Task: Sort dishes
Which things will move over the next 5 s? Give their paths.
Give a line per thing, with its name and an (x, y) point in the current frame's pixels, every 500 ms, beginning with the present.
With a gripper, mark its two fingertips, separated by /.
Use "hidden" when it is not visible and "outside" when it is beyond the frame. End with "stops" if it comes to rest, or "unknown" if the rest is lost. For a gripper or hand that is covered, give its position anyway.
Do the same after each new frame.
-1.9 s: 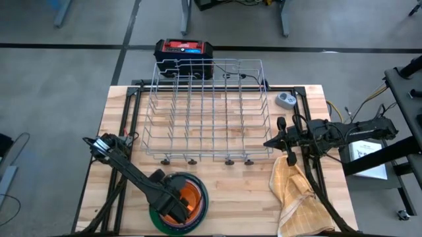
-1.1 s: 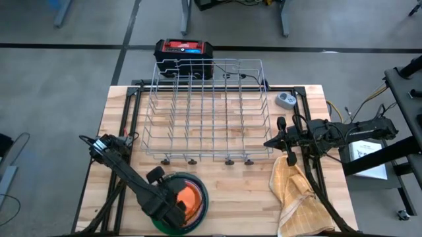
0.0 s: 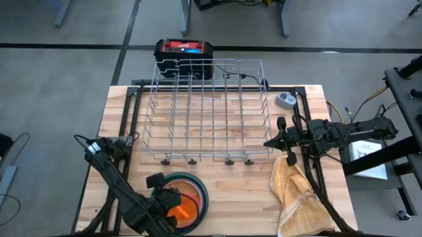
orange bowl: (179, 203) (179, 203) (180, 203) (180, 202) (179, 201) (175, 198) (172, 195) stops
pink plate: (180, 203) (180, 203) (180, 203) (180, 203) (179, 202) (176, 200) (173, 197) stops
robot's left gripper: (172, 195)/(172, 195) (174, 192)/(174, 192) (170, 191)/(170, 191) (168, 188)/(169, 189) (179, 204)/(179, 205) (163, 192)/(163, 192) (163, 185)/(164, 186) (159, 181)/(161, 183) (159, 179)/(161, 181) stops

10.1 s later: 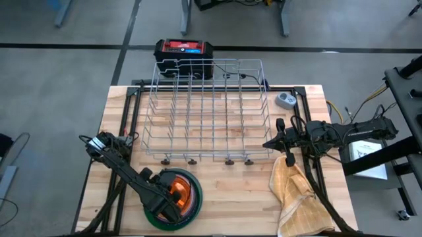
robot's left gripper: (161, 181)/(163, 183) (161, 183)/(161, 184) (160, 183)/(161, 184) (160, 183)/(161, 184) (160, 184)/(160, 184) (161, 184)/(161, 184) (163, 185)/(163, 185) (166, 187)/(166, 187) (169, 194)/(169, 194) (172, 193)/(172, 193) (171, 191)/(171, 191)

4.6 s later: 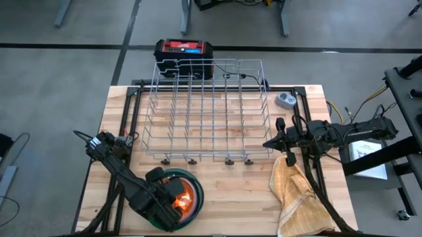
robot's left gripper: (172, 193)/(172, 193) (170, 189)/(170, 189) (159, 189)/(161, 191) (161, 187)/(164, 190) (162, 187)/(164, 190) (162, 188)/(164, 190) (161, 187)/(164, 190) (164, 190)/(164, 190) (162, 189)/(162, 189) (166, 192)/(166, 192) (165, 187)/(165, 187)

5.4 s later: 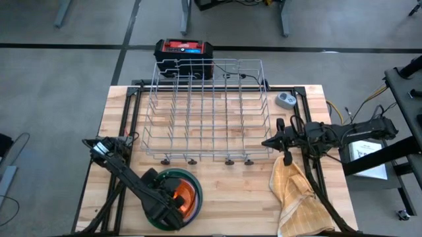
robot's left gripper: (166, 181)/(168, 184) (165, 179)/(169, 183) (161, 182)/(164, 185) (163, 184)/(166, 187) (164, 188)/(167, 190) (162, 189)/(165, 192) (162, 188)/(165, 191) (163, 191)/(166, 194) (164, 191)/(166, 194) (163, 190)/(165, 193) (162, 192)/(163, 192)

